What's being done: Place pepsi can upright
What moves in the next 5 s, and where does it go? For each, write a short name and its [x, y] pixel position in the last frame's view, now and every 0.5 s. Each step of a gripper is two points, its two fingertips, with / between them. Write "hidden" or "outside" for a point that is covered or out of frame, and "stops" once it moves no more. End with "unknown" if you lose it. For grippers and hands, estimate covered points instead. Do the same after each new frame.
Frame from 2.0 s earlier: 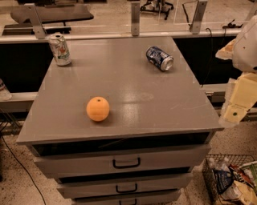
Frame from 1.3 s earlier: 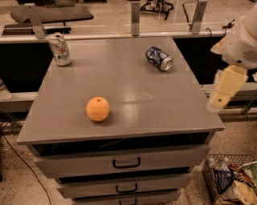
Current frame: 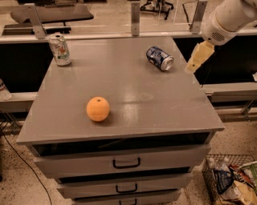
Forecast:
blue pepsi can: [159, 58] [159, 58] [159, 58] [159, 58] [159, 58] [159, 58] [159, 58] [162, 52] [166, 42] [165, 35] [156, 32]
robot gripper with yellow fingers: [188, 72]/[188, 66] [172, 63]/[174, 58] [156, 53]/[160, 50] [146, 54]/[158, 48] [141, 58]/[161, 50] [142, 62]/[167, 52] [148, 62]/[165, 55] [153, 55]/[164, 49] [155, 45]/[165, 38] [154, 36]/[161, 30] [146, 32]/[152, 27]

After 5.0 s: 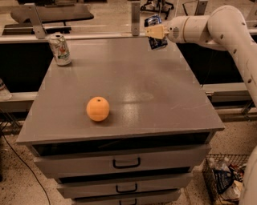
blue pepsi can: [156, 32] [150, 30] [145, 30] [140, 33] [135, 36] [138, 44] [142, 52] [146, 59] [150, 66] [149, 71] [151, 74]
robot gripper with yellow fingers: [146, 32]/[152, 27] [140, 29]/[146, 25] [135, 29]/[141, 24] [130, 31]/[136, 26] [125, 34]/[133, 29] [129, 43]/[137, 36] [132, 50]/[140, 43] [136, 58]/[145, 50] [141, 66]/[149, 57] [140, 72]/[148, 62] [143, 76]/[150, 64]

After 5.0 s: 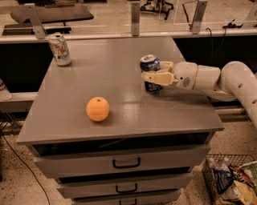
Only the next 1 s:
robot gripper with yellow fingers: [143, 76]/[150, 64] [147, 83]/[156, 65] [160, 93]/[171, 65]

